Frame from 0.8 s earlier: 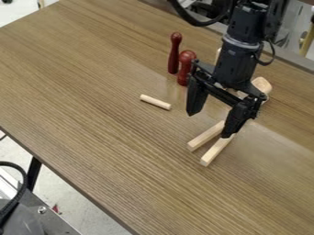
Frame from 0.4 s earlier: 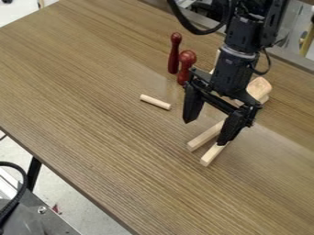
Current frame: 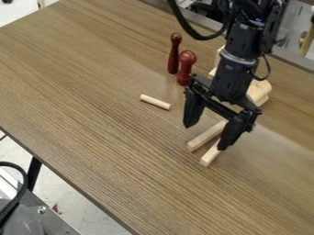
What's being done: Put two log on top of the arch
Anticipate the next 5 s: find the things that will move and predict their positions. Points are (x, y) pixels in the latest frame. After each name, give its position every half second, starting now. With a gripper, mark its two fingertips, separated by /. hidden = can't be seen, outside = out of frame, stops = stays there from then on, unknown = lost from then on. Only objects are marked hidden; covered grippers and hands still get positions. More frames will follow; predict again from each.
square wooden stick: (208, 136) (208, 137) (210, 138) (212, 139) (213, 140) (212, 114) (213, 90) (216, 70) (220, 49) (221, 40) (219, 37)
square wooden stick: (218, 149) (218, 149) (218, 148) (217, 148) (217, 148) (216, 121) (217, 97) (221, 75) (225, 54) (226, 44) (224, 41)
black robot gripper: (186, 128)/(220, 150) (190, 137)/(222, 159) (193, 144)/(222, 165) (196, 147)/(218, 163) (199, 150)/(215, 161) (197, 125)/(214, 136) (198, 101)/(216, 112) (203, 79)/(220, 88) (208, 58)/(225, 64) (209, 47)/(226, 53) (208, 45)/(224, 50)

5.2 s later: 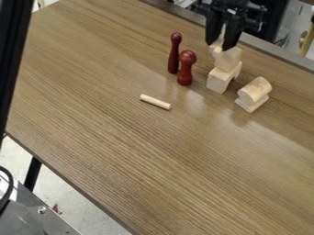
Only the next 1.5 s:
square wooden stick: (220, 37) (226, 41) (231, 47) (229, 49)
square wooden stick: (226, 42) (232, 52) (239, 89) (236, 91)
black robot gripper: (209, 45)/(225, 51) (213, 48)/(231, 55) (211, 51)/(239, 61) (209, 55)/(241, 69)

